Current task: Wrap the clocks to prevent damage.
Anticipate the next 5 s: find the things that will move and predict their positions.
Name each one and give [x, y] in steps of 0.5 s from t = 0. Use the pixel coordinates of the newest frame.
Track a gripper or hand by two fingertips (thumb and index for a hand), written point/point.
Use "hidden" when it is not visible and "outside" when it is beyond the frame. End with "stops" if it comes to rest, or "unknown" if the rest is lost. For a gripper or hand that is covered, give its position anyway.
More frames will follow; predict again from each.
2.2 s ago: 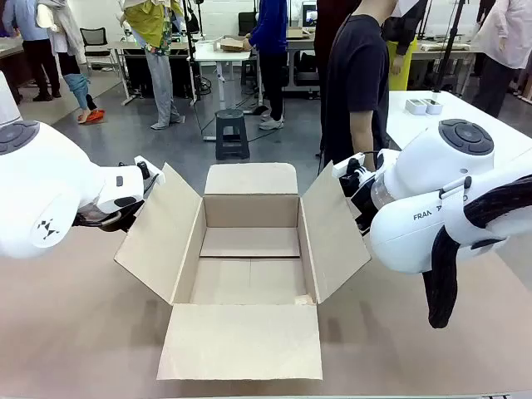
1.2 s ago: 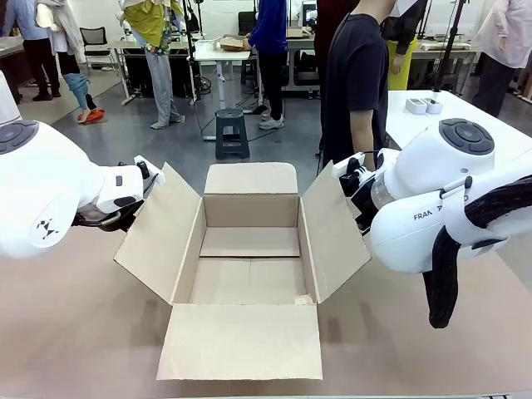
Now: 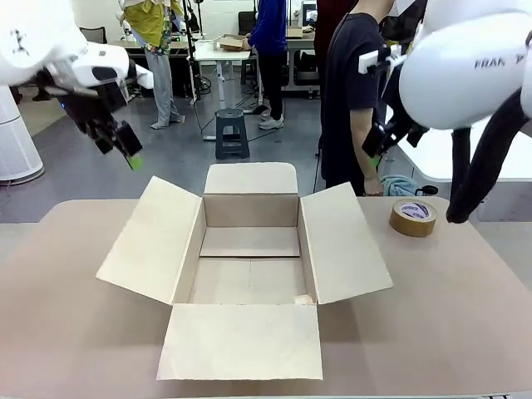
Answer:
bubble wrap: [436, 125] [436, 125] [436, 125] [436, 125] [436, 125] [436, 125] [436, 125] [436, 125] [436, 125] [448, 131] [456, 123]
hand on the left: [382, 195]/[377, 204] [382, 195]/[377, 204] [383, 191]/[376, 200] [383, 183]/[374, 190] [399, 150]/[393, 157] [437, 101]/[444, 100] [434, 105]/[446, 105] [459, 114]/[471, 115] [467, 129]/[480, 131] [517, 141]/[523, 146] [521, 134]/[529, 136]
robot's left gripper: [137, 165]/[110, 151] [134, 145]/[106, 130] [135, 141]/[116, 128] [99, 114]/[109, 105] [84, 128]/[96, 114] [75, 129]/[94, 114] [54, 125]/[81, 111] [74, 123]/[77, 121] [75, 130]/[83, 124] [80, 128]/[80, 128] [81, 129]/[81, 129]
robot's right gripper: [410, 143]/[373, 161] [409, 130]/[370, 149] [404, 125]/[368, 142] [407, 122]/[388, 131] [428, 131]/[418, 137] [422, 131]/[423, 135] [435, 130]/[440, 134] [433, 130]/[434, 134] [427, 134]/[426, 137] [425, 138]/[425, 138] [424, 142]/[424, 142]

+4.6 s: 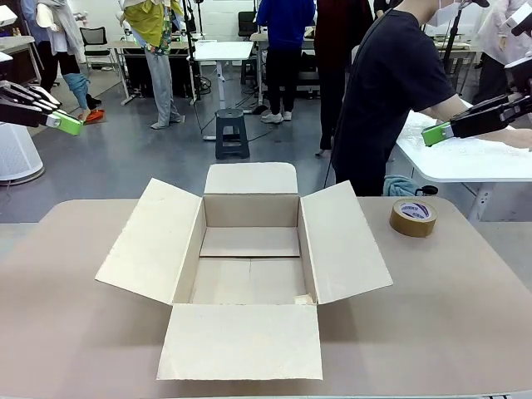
bubble wrap: [451, 132] [457, 120] [457, 117] [450, 126] hidden hidden hidden hidden hidden hidden hidden
hand on the left: [527, 143]/[530, 149] [520, 132]/[529, 132] [495, 133]/[505, 133] [447, 149]/[452, 155] outside outside outside outside outside outside outside
robot's left gripper: [80, 129]/[80, 129] [81, 129]/[81, 129] [97, 131]/[97, 131] [151, 173]/[151, 173] [151, 197]/[151, 197] [156, 194]/[156, 194] [148, 217]/[148, 217] [149, 237]/[149, 237] [153, 248]/[153, 248] [157, 260]/[157, 260] [158, 259]/[158, 259]
robot's right gripper: [424, 139]/[424, 139] [424, 141]/[424, 141] [406, 132]/[406, 132] [320, 160]/[320, 160] [314, 188]/[314, 187] [316, 187]/[316, 187] [337, 218]/[337, 218] [337, 237]/[336, 237] [336, 246]/[335, 246] [338, 256]/[338, 256] [337, 259]/[336, 259]

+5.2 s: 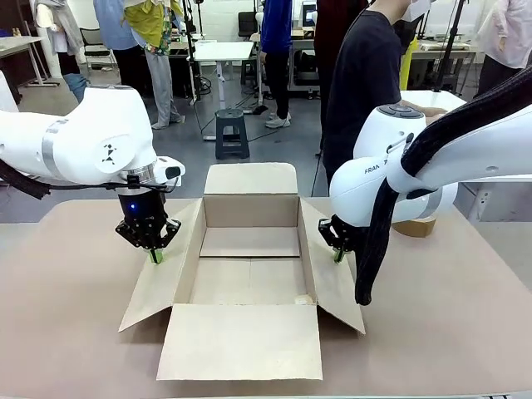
bubble wrap: hidden hidden hidden hidden hidden hidden hidden [356, 133] [306, 131] [268, 152] [250, 224]
white digital clock: hidden hidden hidden hidden hidden hidden hidden hidden [286, 127] [268, 145] [251, 211]
white digital clock: hidden hidden hidden hidden hidden hidden hidden hidden [286, 137] [268, 161] [250, 237]
hand on the left: outside outside outside outside outside outside [379, 125]/[387, 133] [348, 121]/[353, 129] [286, 123]/[291, 135] [252, 132]/[241, 150] [239, 176]/[215, 197]
hand on the right: outside outside outside outside outside outside outside outside [314, 131]/[308, 145] [292, 138]/[300, 156] [271, 175]/[294, 198]

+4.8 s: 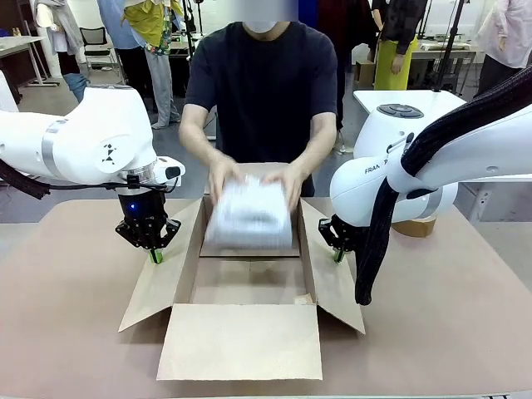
cardboard box: [246, 276] [246, 276] [246, 276] [246, 274] [246, 273] [246, 274] [246, 276] [246, 278] [245, 276] [245, 267] [245, 265]
bubble wrap: [249, 215] [250, 236] [250, 252] [251, 251] [251, 250] [252, 251] [253, 253] stops
white digital clock: [251, 203] [251, 225] [252, 242] stops
white digital clock: [250, 229] [251, 250] [251, 268] [251, 268] [251, 268] [251, 268] [251, 268] [251, 268] [251, 268] hidden hidden
hand on the left: [244, 180]/[216, 204] [231, 168]/[213, 186] [216, 171]/[209, 183] [209, 196]/[207, 206] [211, 194]/[209, 205] [218, 186]/[216, 195] [228, 174]/[227, 182] [227, 164]/[229, 168] [185, 256]/[179, 292] [203, 253]/[199, 283] [211, 231]/[208, 252]
hand on the right: [263, 180]/[289, 208] [283, 167]/[302, 183] [301, 171]/[311, 179] [303, 202]/[309, 211] [302, 200]/[308, 210] [289, 197]/[295, 207] [268, 192]/[275, 203] [257, 193]/[263, 204] [258, 195]/[263, 205] [253, 200]/[269, 214] [254, 212]/[276, 231]
robot's left gripper: [158, 260]/[158, 260] [158, 260]/[158, 260] [158, 260]/[158, 260] [139, 236]/[138, 236] [75, 198]/[75, 197] [74, 201]/[74, 201] [37, 206]/[37, 206] [34, 199]/[34, 199] stops
robot's right gripper: [338, 259]/[338, 258] [338, 259]/[338, 259] [338, 259]/[338, 259] [361, 239]/[361, 239] [446, 217]/[445, 217] [447, 217]/[447, 217] [448, 207]/[448, 208] [445, 213]/[445, 213] [435, 219]/[435, 219] [443, 216]/[443, 216] [442, 216]/[442, 216]

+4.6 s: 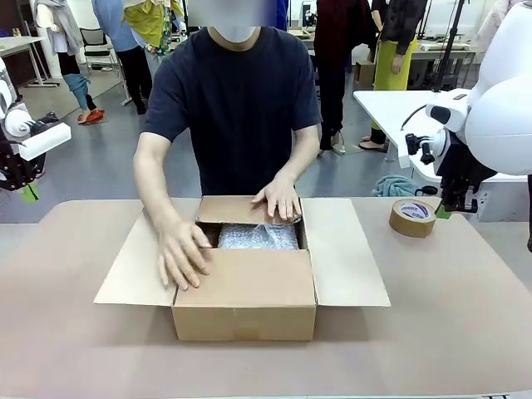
cardboard box: [245, 265] [245, 265] [245, 265] [245, 265] [245, 265] [245, 265] [245, 265] [245, 265] [246, 262] [253, 263] [262, 265]
hand on the left: [209, 246]/[207, 273] [211, 227]/[208, 247] [212, 209]/[208, 221] outside outside outside outside outside outside outside outside
hand on the right: [252, 202]/[271, 216] [254, 214]/[277, 235] [257, 227]/[283, 254] [258, 232]/[286, 262] stops
robot's left gripper: [32, 199]/[33, 199] [32, 199]/[33, 199] [33, 199]/[33, 199] [57, 230]/[57, 229] [76, 270]/[76, 270] [74, 271]/[74, 271] [79, 272]/[79, 272] [112, 270]/[112, 270] [126, 256]/[127, 256] [162, 237]/[162, 237] [197, 234]/[197, 233]

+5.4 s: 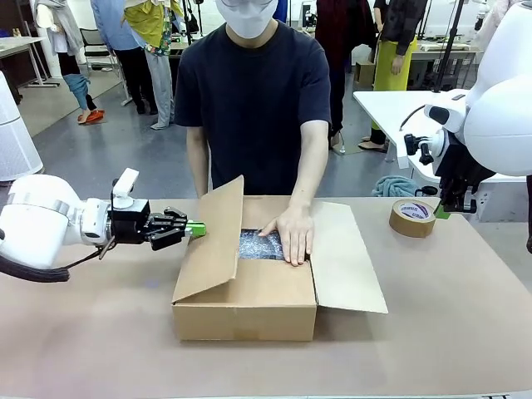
hand on the right: [258, 234]/[288, 261] [258, 235]/[287, 263] [267, 192]/[276, 206] [289, 192]/[292, 202] [303, 204]/[307, 214] outside outside outside outside outside outside
robot's right gripper: [442, 215]/[442, 216] [442, 215]/[442, 216] [442, 215]/[442, 216] [442, 215]/[442, 216] [442, 215]/[442, 216] [426, 212]/[426, 213] [412, 206]/[412, 206] [409, 221]/[409, 222] [411, 220]/[411, 220] [391, 245]/[391, 246] [371, 253]/[371, 253]

